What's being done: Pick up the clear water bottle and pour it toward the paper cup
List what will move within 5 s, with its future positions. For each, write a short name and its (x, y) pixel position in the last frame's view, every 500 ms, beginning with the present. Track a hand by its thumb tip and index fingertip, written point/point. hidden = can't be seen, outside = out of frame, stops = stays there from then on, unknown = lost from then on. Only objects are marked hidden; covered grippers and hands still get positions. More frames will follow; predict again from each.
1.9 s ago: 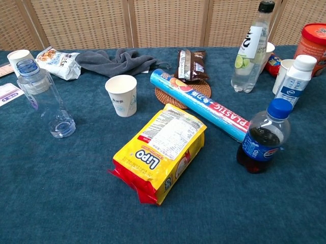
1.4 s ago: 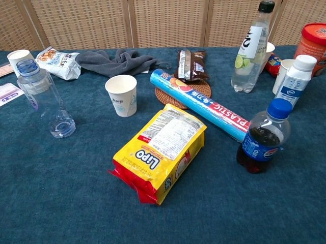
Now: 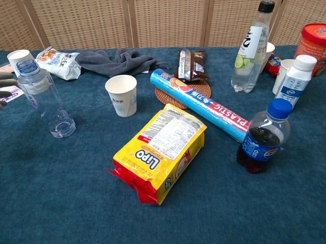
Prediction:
clear plastic water bottle: (47, 101) (47, 101) (47, 100) (39, 87) (19, 53) (25, 37) (47, 38) (67, 42) (80, 47) (82, 50) (84, 52)
five-fingered robot hand: (2, 107)/(13, 76) (37, 107)/(47, 82) (55, 108)/(67, 90) (50, 95)/(61, 80) (29, 63)/(40, 45) (34, 48)/(46, 28) (55, 49)/(67, 29) (73, 53)/(85, 32) (84, 59)/(96, 38) (84, 63)/(99, 42) (84, 66)/(101, 45)

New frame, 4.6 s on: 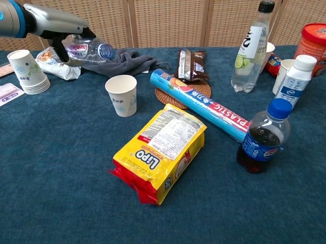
clear plastic water bottle: (82, 51) (85, 53) (86, 54) (88, 52) (90, 52) (89, 52) (87, 53) (81, 52) (70, 47) (51, 55) (34, 75)
five-fingered robot hand: (84, 64)/(99, 43) (85, 66)/(101, 46) (85, 67)/(103, 47) (85, 64)/(105, 45) (86, 63)/(107, 45) (85, 62)/(107, 45) (84, 63)/(105, 46) (83, 64)/(97, 42) (77, 57)/(87, 38) (60, 62)/(74, 50) (42, 81)/(60, 72)

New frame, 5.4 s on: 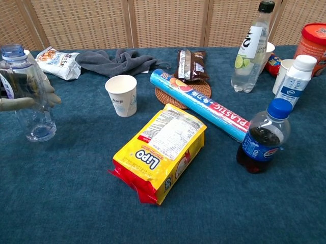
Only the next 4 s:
clear plastic water bottle: (27, 95) (29, 102) (38, 107) (39, 113) (35, 115) stops
five-fingered robot hand: (34, 102)/(53, 89) (37, 108)/(55, 95) (44, 113)/(62, 100) (46, 121)/(65, 105) (40, 126)/(63, 101) (26, 121)/(51, 95) (5, 121)/(17, 94) outside outside

